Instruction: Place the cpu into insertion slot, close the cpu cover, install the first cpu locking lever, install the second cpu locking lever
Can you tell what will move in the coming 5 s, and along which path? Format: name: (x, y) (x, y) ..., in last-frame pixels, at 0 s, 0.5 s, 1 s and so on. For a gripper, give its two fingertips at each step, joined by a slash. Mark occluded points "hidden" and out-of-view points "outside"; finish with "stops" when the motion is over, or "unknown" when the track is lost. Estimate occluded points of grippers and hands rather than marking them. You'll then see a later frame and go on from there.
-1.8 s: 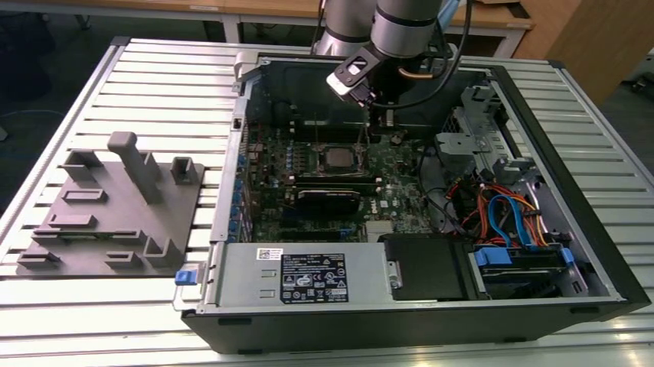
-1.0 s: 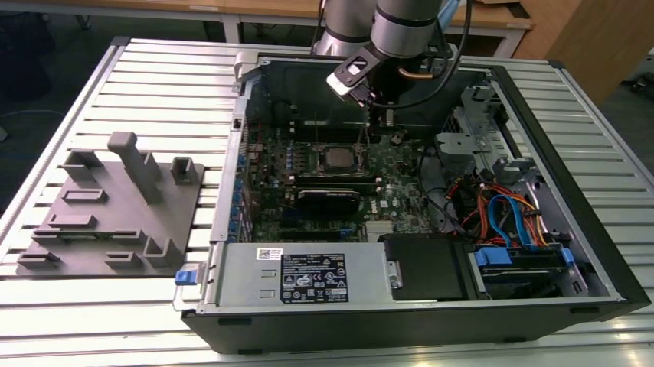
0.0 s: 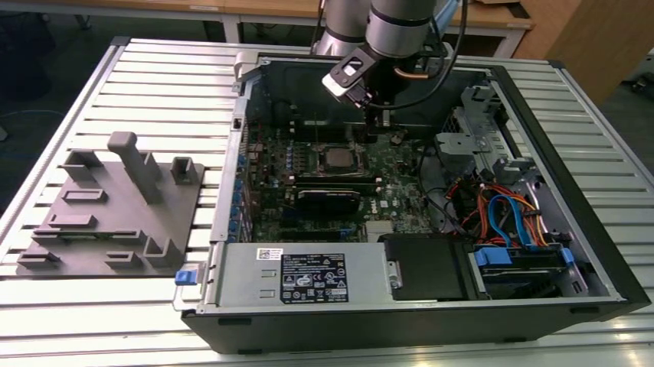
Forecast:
metal CPU socket cover: (358, 141) (347, 151) (341, 157) stops
gripper: (367, 146)/(367, 146) (365, 146)/(365, 146) (363, 146)/(363, 146) (359, 147)/(359, 147) (355, 147)/(355, 147) (354, 148)/(354, 148) (352, 149)/(352, 149) (346, 150)/(346, 150) (339, 152)/(339, 152) (335, 154)/(335, 154) (334, 154)/(334, 154)

